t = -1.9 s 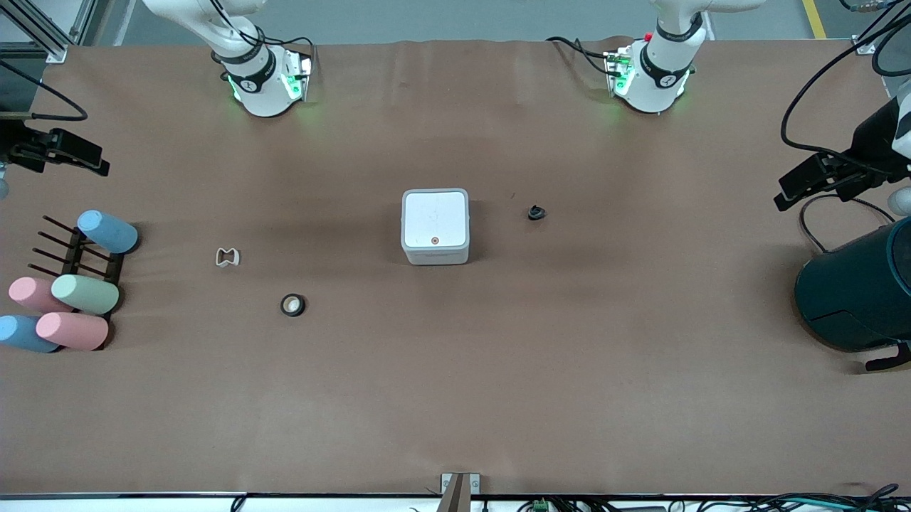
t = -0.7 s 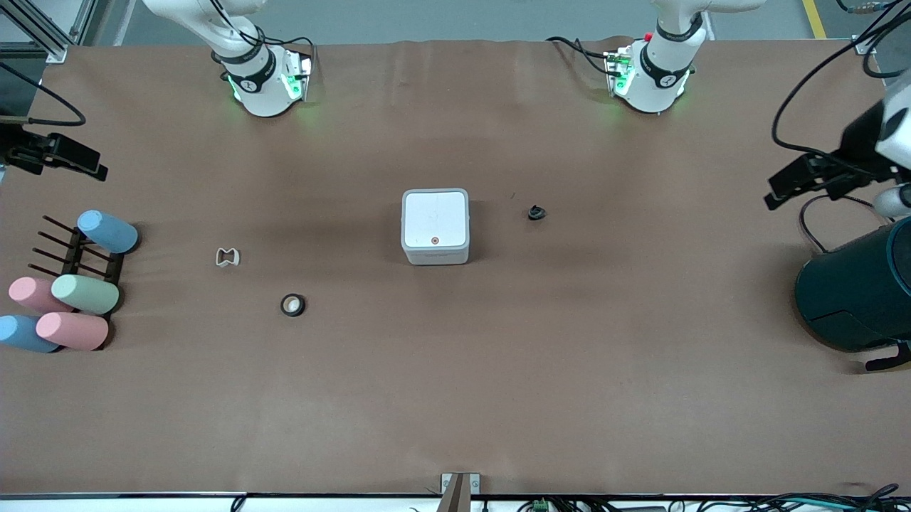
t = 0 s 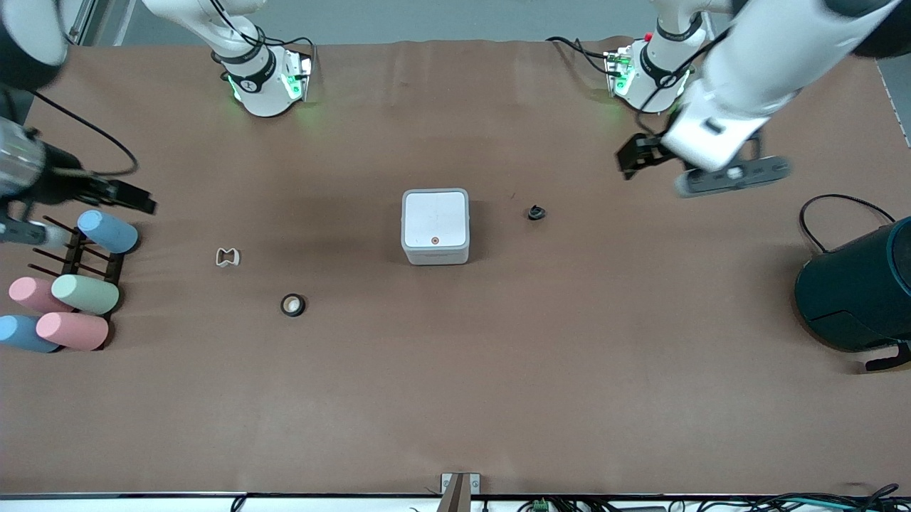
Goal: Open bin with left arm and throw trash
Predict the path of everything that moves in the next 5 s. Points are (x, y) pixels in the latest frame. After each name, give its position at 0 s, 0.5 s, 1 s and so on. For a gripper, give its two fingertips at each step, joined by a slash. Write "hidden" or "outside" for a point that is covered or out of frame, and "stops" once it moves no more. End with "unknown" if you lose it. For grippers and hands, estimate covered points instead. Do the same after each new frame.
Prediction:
robot's left gripper: (629, 175)/(684, 166) (559, 169)/(610, 169) (540, 175)/(580, 177) (545, 176)/(568, 177) (519, 169)/(525, 170) (453, 217)/(454, 218) (431, 235)/(431, 235) (429, 241)/(429, 241) (455, 228)/(456, 228) (505, 241)/(506, 241) (537, 237)/(547, 237)
robot's right gripper: (102, 201)/(152, 208) (183, 226)/(225, 231) (205, 211)/(241, 212) (209, 223)/(242, 226) (212, 233)/(246, 236) (215, 241)/(248, 243) (213, 248)/(247, 249) (212, 253)/(246, 254) (220, 258)/(242, 258) stops

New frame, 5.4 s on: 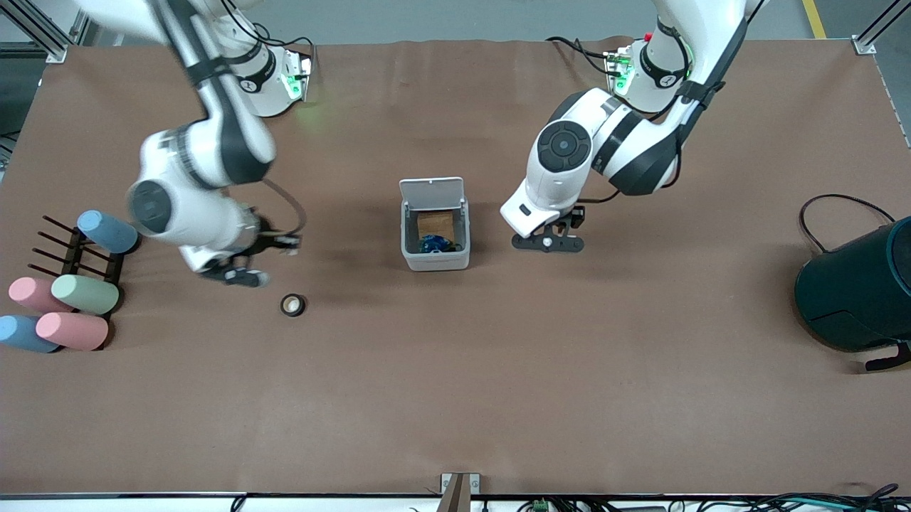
white bone-shaped piece: (288, 245) (388, 212) (425, 204) (432, 221) (433, 228) stops
small black clip: hidden hidden hidden hidden hidden hidden (514, 244) (458, 239) (422, 235) (416, 240) (416, 240)
robot's left gripper: (526, 227)/(557, 229) (519, 215)/(556, 219) (523, 209)/(558, 212) (524, 210)/(552, 212) (528, 213)/(543, 214) (528, 220)/(534, 221) (518, 235)/(526, 235) (445, 216)/(452, 216) (412, 219)/(439, 217) (474, 241)/(518, 233) (582, 235)/(634, 230)
robot's right gripper: (286, 244)/(294, 245) (386, 212)/(395, 215) (425, 202)/(434, 204) (419, 205)/(444, 210) (395, 216)/(429, 228) (323, 248)/(356, 264) (284, 265)/(315, 280) (277, 279)/(306, 294) (275, 289)/(304, 304) (283, 297)/(307, 310) (286, 299)/(303, 308)

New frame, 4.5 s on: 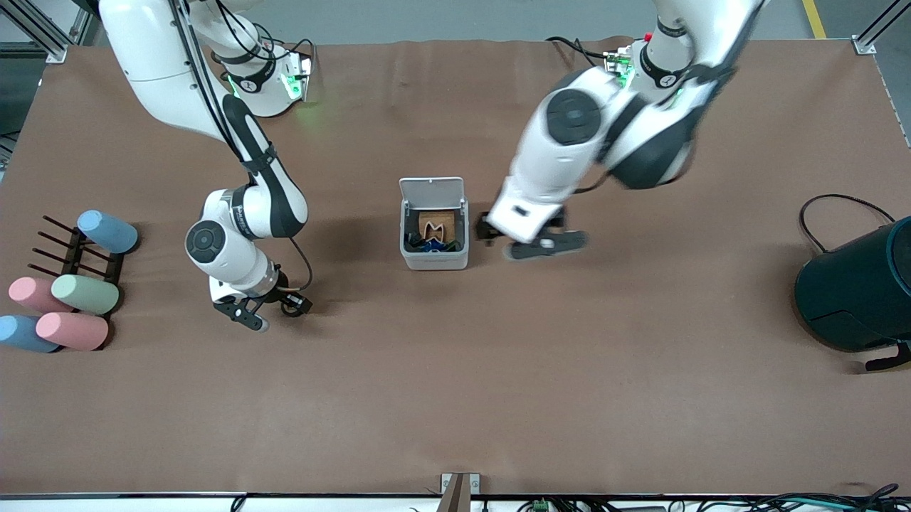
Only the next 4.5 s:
black tape ring: (293, 304) (293, 304) (336, 274) (380, 243) (422, 216) (433, 223) hidden hidden hidden hidden
robot's left gripper: (484, 241)/(529, 234) (591, 234)/(643, 229) (684, 216)/(743, 216) (766, 214)/(828, 217) (781, 188)/(843, 189) (779, 191)/(840, 192) (782, 197)/(843, 198) stops
robot's right gripper: (284, 298)/(307, 310) (287, 298)/(304, 307) (278, 261)/(297, 272) (375, 216)/(396, 225) (416, 207)/(438, 213) (413, 206)/(448, 217) (377, 214)/(415, 229) (223, 194)/(266, 206) (97, 153)/(147, 158) (60, 144)/(118, 142)

